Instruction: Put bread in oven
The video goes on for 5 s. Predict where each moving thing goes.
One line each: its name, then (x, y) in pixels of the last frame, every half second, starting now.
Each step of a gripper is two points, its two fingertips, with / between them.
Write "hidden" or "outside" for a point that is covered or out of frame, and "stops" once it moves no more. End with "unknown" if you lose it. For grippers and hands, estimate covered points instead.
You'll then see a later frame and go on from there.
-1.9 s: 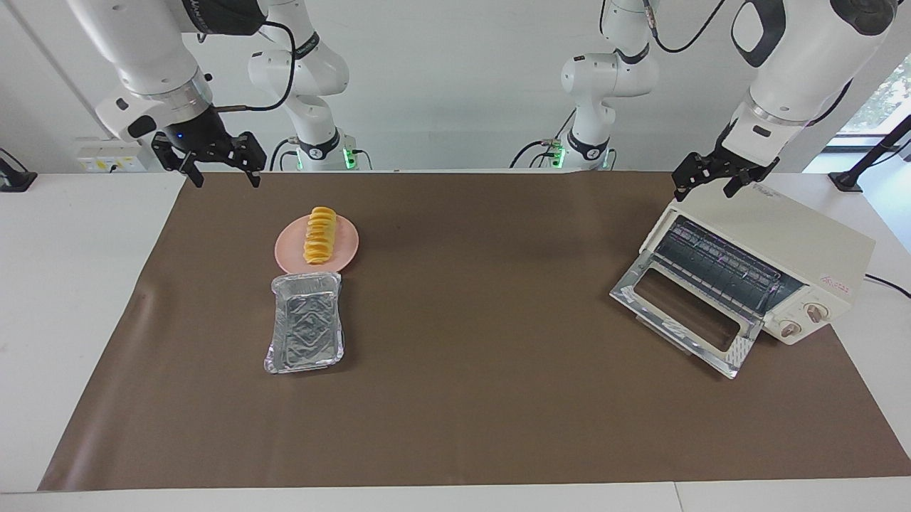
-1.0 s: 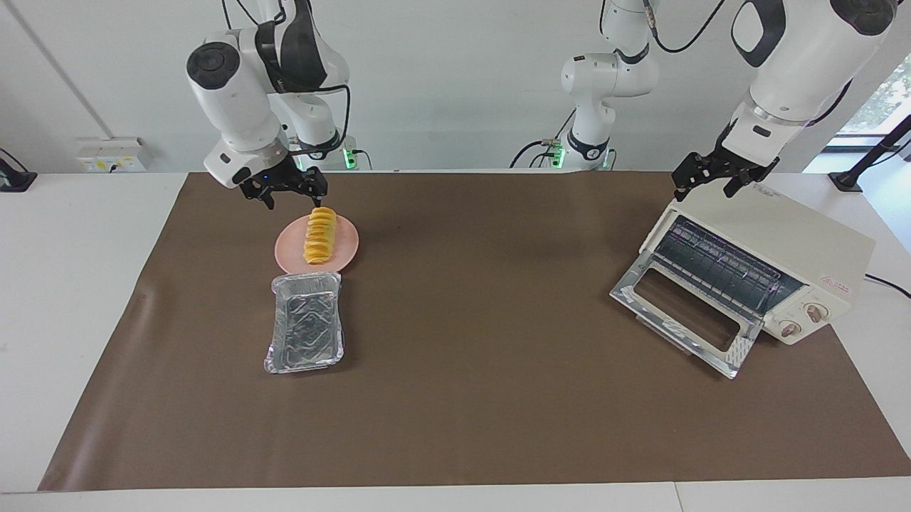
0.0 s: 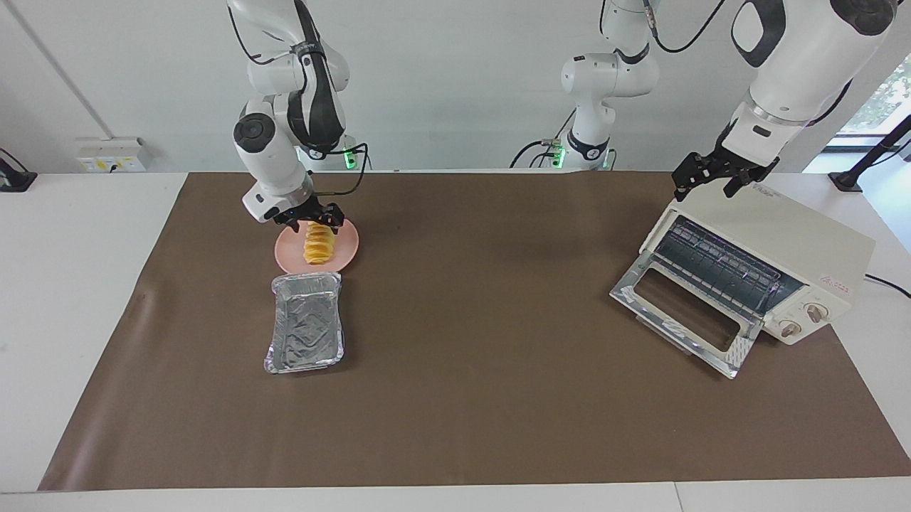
yellow ridged bread: (320, 235) (321, 231) (321, 227) (314, 224) (299, 265) (301, 300) (309, 312) (316, 319) stops
robot's right gripper: (299, 230)/(335, 232) (301, 237)/(333, 239) (317, 239)/(325, 240) (312, 224)/(315, 224) (288, 264)/(292, 264) (298, 308)/(302, 307) (304, 321)/(308, 320) (307, 322)/(317, 322) (265, 318)/(306, 317) (254, 320)/(294, 319) (270, 321)/(283, 320)

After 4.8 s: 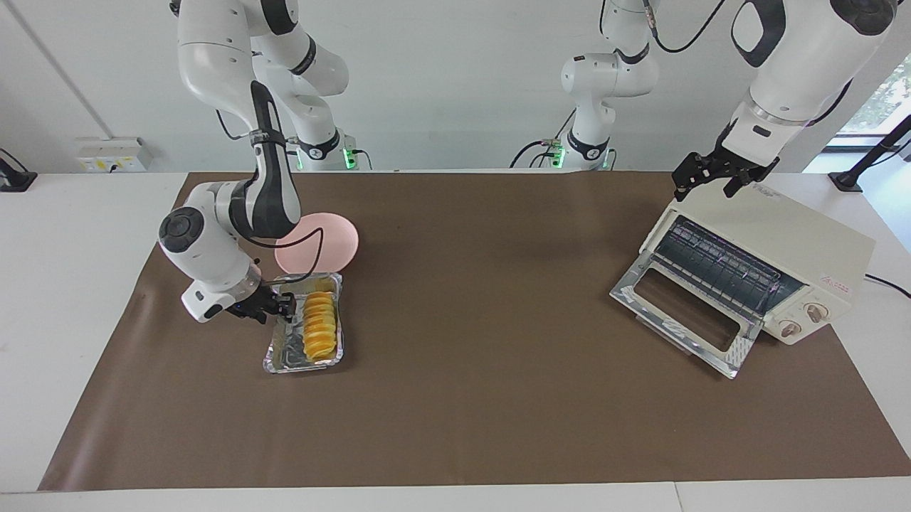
yellow ridged bread: (320, 323) (318, 329) (385, 322) (462, 304) (477, 317) stops
aluminium foil tray: (305, 323) (303, 327) (372, 320) (453, 302) (468, 314) stops
robot's left gripper: (682, 197)/(728, 194) (682, 197)/(728, 194) (682, 197)/(728, 194) (682, 197)/(728, 194) (682, 197)/(728, 194) (682, 197)/(728, 194) (678, 197)/(724, 194) (623, 206)/(672, 210) (530, 259)/(577, 265) (438, 283)/(481, 288) (418, 296)/(459, 300)
robot's right gripper: (263, 321)/(289, 320) (277, 322)/(278, 322) (345, 318)/(346, 318) (427, 296)/(428, 296) (439, 310)/(440, 310) (428, 303)/(458, 300) (358, 259)/(404, 253) (241, 200)/(292, 194) (210, 188)/(262, 187) (217, 195)/(267, 194) (217, 204)/(267, 202)

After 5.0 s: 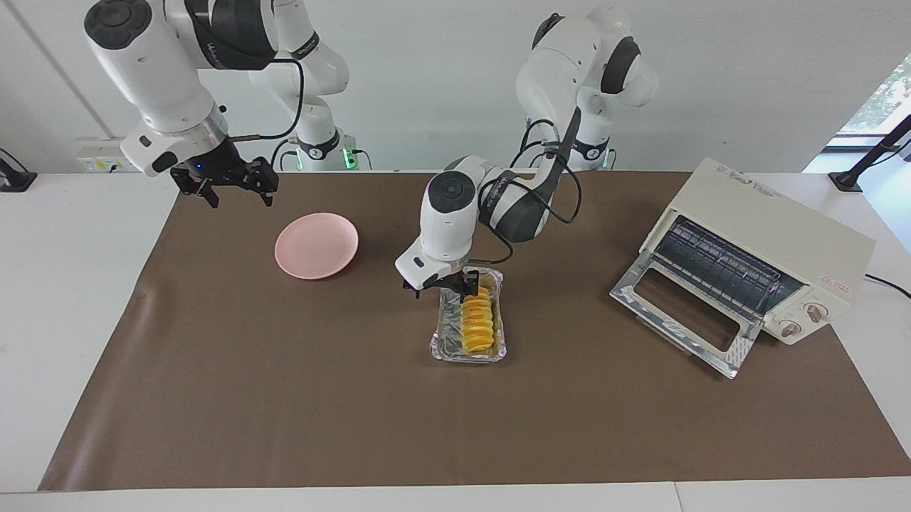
yellow ridged bread: (477, 317) (477, 317) (477, 318) (489, 319) (552, 314) (637, 302) (691, 291) (710, 281) (714, 272) (717, 264) (720, 259)
aluminium foil tray: (468, 314) (468, 314) (468, 316) (482, 318) (548, 313) (633, 304) (690, 294) (709, 285) (713, 277) (717, 268) (720, 264)
robot's left gripper: (418, 296)/(459, 300) (419, 299)/(452, 302) (427, 302)/(440, 303) (445, 309)/(446, 309) (505, 313)/(505, 312) (596, 313)/(597, 313) (666, 316)/(667, 315) (685, 303)/(685, 303) (692, 285)/(692, 285) (692, 277)/(692, 276) (689, 276)/(689, 276)

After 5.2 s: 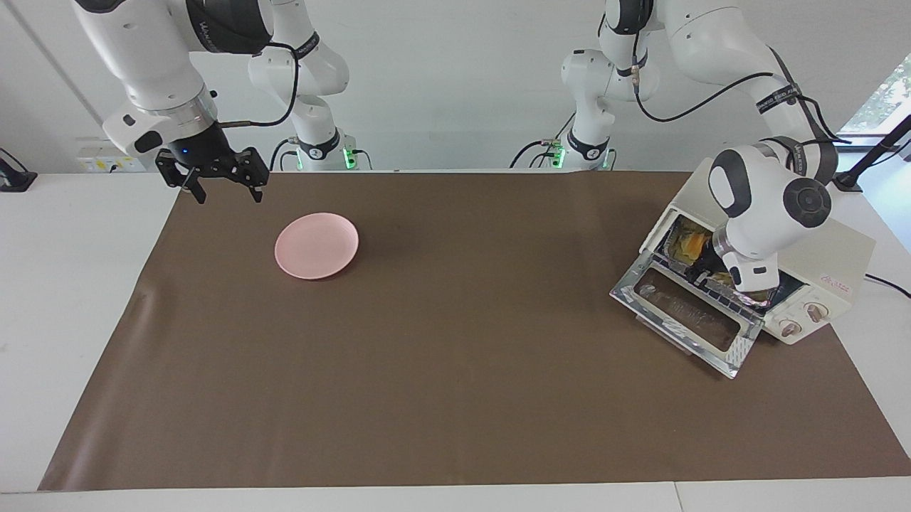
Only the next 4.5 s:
robot's left gripper: (691, 276)/(691, 275) (689, 281)/(695, 273) (695, 292)/(719, 262) (696, 290)/(726, 263) (706, 263)/(750, 247) (698, 204)/(747, 199) (694, 165)/(743, 164) (679, 171)/(727, 173) (675, 181)/(722, 183) (671, 183)/(719, 185)

